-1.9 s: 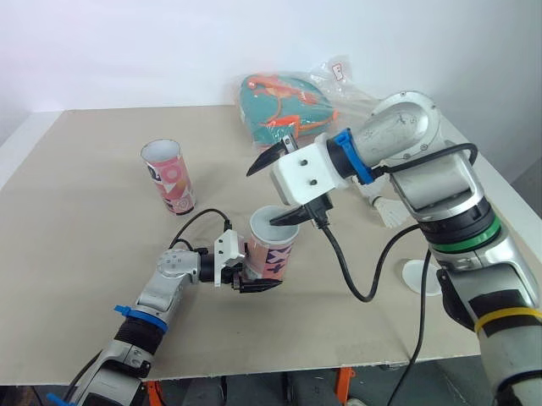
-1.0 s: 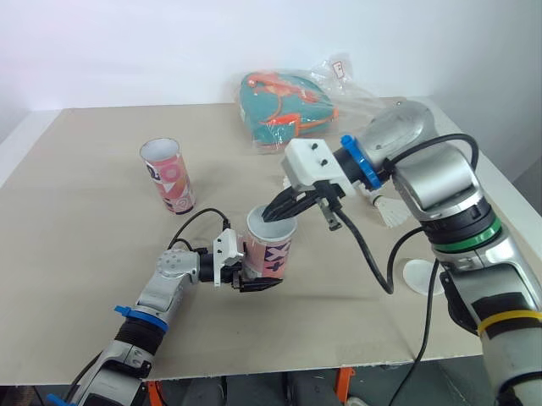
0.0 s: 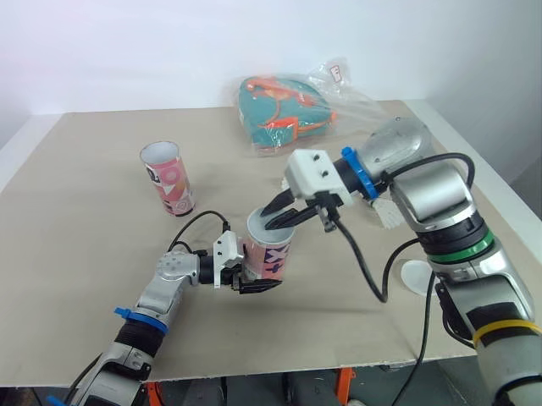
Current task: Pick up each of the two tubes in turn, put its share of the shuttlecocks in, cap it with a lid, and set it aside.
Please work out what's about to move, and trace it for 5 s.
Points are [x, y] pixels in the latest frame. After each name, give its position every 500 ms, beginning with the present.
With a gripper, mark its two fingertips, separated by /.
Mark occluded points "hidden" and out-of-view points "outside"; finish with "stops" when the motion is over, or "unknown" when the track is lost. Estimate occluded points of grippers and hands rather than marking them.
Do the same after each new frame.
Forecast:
pink tube with navy crosses: [268, 247] [270, 240] [269, 246] [269, 247] [268, 247] [262, 245] [261, 243] [260, 242] [334, 184] [540, 165] [524, 184]
white plastic lid: [271, 226] [272, 218] [270, 225] [270, 227] [268, 225] [262, 222] [261, 221] [260, 219] [349, 155] hidden hidden
left gripper: [274, 250]/[282, 282] [276, 244]/[285, 276] [272, 246]/[279, 283] [263, 250]/[267, 288] [241, 249]/[247, 285] [221, 241]/[227, 279] [222, 243]/[229, 280] [223, 245]/[231, 282] [244, 207]/[257, 244] [272, 177]/[289, 208] [275, 184]/[292, 217]
right gripper: [260, 215]/[265, 228] [318, 167]/[320, 216] [317, 216]/[310, 258] [315, 235]/[305, 273] [305, 235]/[295, 273] [282, 234]/[268, 269] [274, 237]/[260, 266] [266, 239]/[251, 264] [331, 189]/[311, 206] [540, 155]/[525, 169] [517, 176]/[498, 189]

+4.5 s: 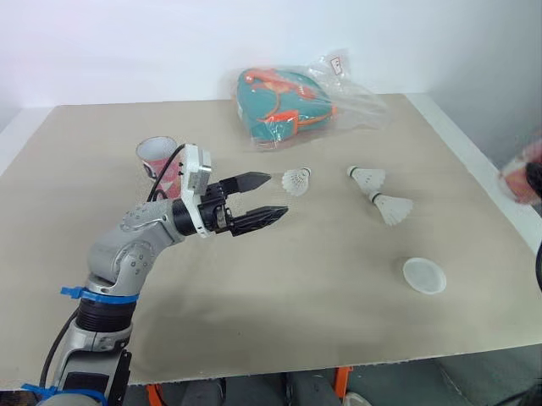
pink tube with navy crosses: [540, 165] [524, 184] [506, 203] [491, 217] [485, 217] [482, 215] [483, 217] stops
white plastic lid: hidden hidden hidden [523, 194] [514, 192] [510, 191] [511, 193] stops
pink tube with circle pattern: [165, 176] [166, 176] [167, 176] [168, 176] [168, 176] [166, 177] [168, 174] [171, 173] [174, 171] [180, 167] [178, 166]
left gripper: [272, 177]/[289, 208] [275, 184]/[292, 217] [278, 191]/[295, 225] [281, 197]/[298, 231] [278, 195]/[295, 230] [265, 195]/[284, 227] [209, 214]/[235, 230] [162, 212]/[194, 219] [162, 197]/[197, 202] [173, 187]/[207, 191] [173, 184]/[204, 188]
right gripper: [540, 155]/[525, 169] [517, 176]/[498, 189] [494, 198]/[471, 210] [475, 214]/[448, 225] [480, 235]/[446, 235] [478, 246]/[444, 249] [373, 208]/[349, 229] [312, 197]/[295, 223] [311, 198]/[293, 225] [323, 199]/[302, 224] [326, 200]/[304, 227]

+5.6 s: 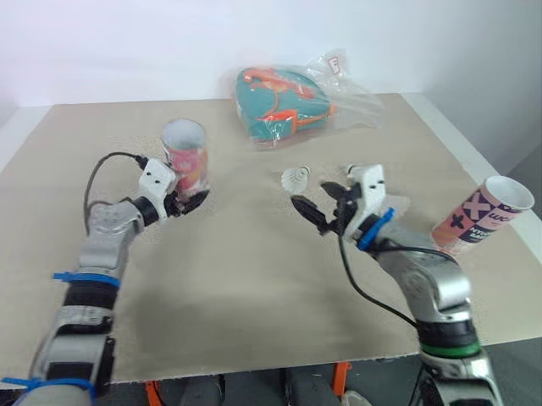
pink tube with navy crosses: [482, 217] [484, 218] [479, 216] [478, 215] [478, 215] [470, 213] [472, 214] [481, 217] [482, 217] [478, 215] [478, 215]
white plastic lid: [509, 193] [514, 195] [508, 192] [507, 191] [506, 191] [497, 187] [500, 189] [509, 193] [510, 193] [506, 191] [505, 191]
pink tube with circle pattern: [186, 161] [194, 200] [190, 216] [189, 221] [188, 226] [183, 236] [185, 237] [191, 235] [199, 238] [207, 241] [206, 242]
white shuttlecock: [297, 182] [297, 182] [311, 178] [315, 175] [299, 167] [252, 170] [217, 195] [201, 224] [204, 233] [209, 237] [208, 238]
white plastic lid: hidden [424, 273] [420, 271] [420, 271] [420, 271] [414, 268] hidden hidden hidden [420, 271] [420, 271]
left gripper: [181, 179]/[209, 190] [188, 206]/[201, 234] [183, 221]/[193, 251] [182, 227]/[191, 257] [181, 233]/[190, 264] [174, 242]/[180, 273] [175, 243]/[180, 274] [181, 243]/[186, 273] [189, 246]/[196, 276] [197, 250]/[205, 280] [197, 250]/[204, 281]
right gripper: [321, 184]/[291, 198] [297, 179]/[272, 189] [306, 176]/[284, 186] [311, 176]/[301, 181] [295, 173]/[290, 175] [255, 183]/[251, 186] [225, 207]/[223, 211] [230, 177]/[226, 211] [310, 189]/[298, 215] [395, 220]/[375, 230] [393, 217]/[373, 226]

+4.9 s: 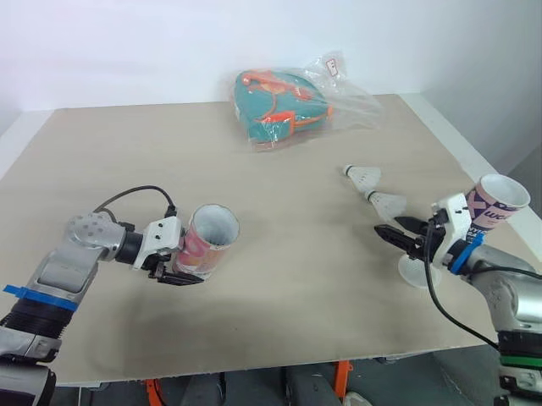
white shuttlecock: [387, 205] [387, 205] [379, 201] [305, 205] [249, 214] [226, 221] [216, 226] stops
white shuttlecock: [363, 177] [363, 177] [354, 178] [338, 178] [324, 173] [319, 171] [319, 172] [320, 172] [334, 172] [346, 169] [346, 161]
right gripper: [394, 218]/[374, 228] [387, 211]/[367, 217] [378, 209]/[369, 212] [315, 217]/[311, 220] [269, 219]/[263, 229] [271, 206]/[260, 222] [301, 183]/[287, 200] [315, 175]/[298, 189] [330, 172]/[316, 182] [345, 169]/[336, 175] [348, 164]/[344, 168]

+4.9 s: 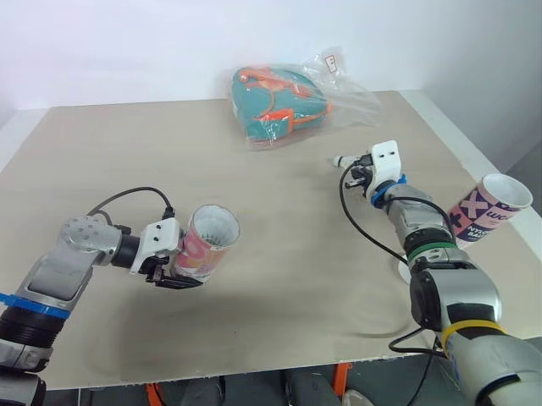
pink tube with navy crosses: [479, 215] [482, 215] [483, 215] [481, 214] [479, 213] [478, 212] [473, 211] [473, 211] [484, 215] [491, 217] [485, 215]
white plastic lid: [507, 191] [510, 192] [511, 191] [510, 190] [508, 189] [506, 188] [501, 187] [500, 187] [512, 192] [520, 195] [514, 191]
pink tube with circle pattern: [205, 244] [206, 244] [206, 244] [207, 244] [203, 242] [200, 240] [198, 238] [196, 237] [212, 236] [226, 236] [237, 242]
white shuttlecock: [353, 167] [325, 147] [283, 165] [232, 208] [220, 217] [211, 225] [207, 224] hidden hidden [229, 224] [238, 229]
left gripper: [196, 253]/[203, 283] [196, 254]/[204, 284] [197, 254]/[204, 284] [197, 254]/[205, 284] [193, 251]/[199, 282] [189, 249]/[194, 279] [186, 245]/[191, 276] [186, 244]/[191, 275] [204, 245]/[211, 276] [221, 247]/[230, 277] [236, 250]/[246, 281]
right gripper: [354, 167]/[350, 171] [332, 156]/[329, 159] [298, 174]/[295, 179] [257, 211]/[253, 221] [244, 206]/[243, 214] [225, 199]/[225, 205] [202, 225]/[205, 230] [191, 232]/[194, 236] [248, 219]/[249, 223] [307, 211]/[307, 218] [372, 225]/[370, 243]

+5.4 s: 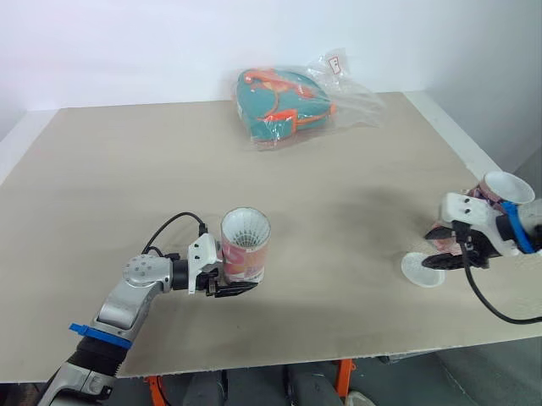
pink tube with circle pattern: [245, 246] [243, 247] [242, 247] [243, 246] [246, 244] [257, 241] [260, 242] [259, 242] [254, 244] [254, 243] [259, 240]
white shuttlecock: [246, 233] [244, 234] [243, 234] [244, 233] [246, 232] [257, 230] [261, 231] [260, 231] [255, 233] hidden hidden
white plastic lid: [423, 270] [420, 268] [407, 269] [360, 255] [305, 236] [271, 231] [264, 217] [266, 216] [259, 218] stops
left gripper: [249, 253]/[258, 283] [247, 254]/[256, 284] [245, 254]/[254, 285] [247, 253]/[256, 284] [249, 251]/[258, 282] [260, 250]/[270, 280] [262, 250]/[270, 281] [260, 250]/[268, 281] [255, 251]/[263, 281] [256, 249]/[266, 279] [263, 246]/[272, 277]
right gripper: [424, 237]/[421, 263] [412, 242]/[410, 267] [399, 251]/[398, 260] [350, 234]/[350, 240] [293, 211]/[294, 217] [257, 210]/[259, 216] [253, 197]/[256, 203] [253, 197]/[255, 203] [245, 200]/[248, 206] stops

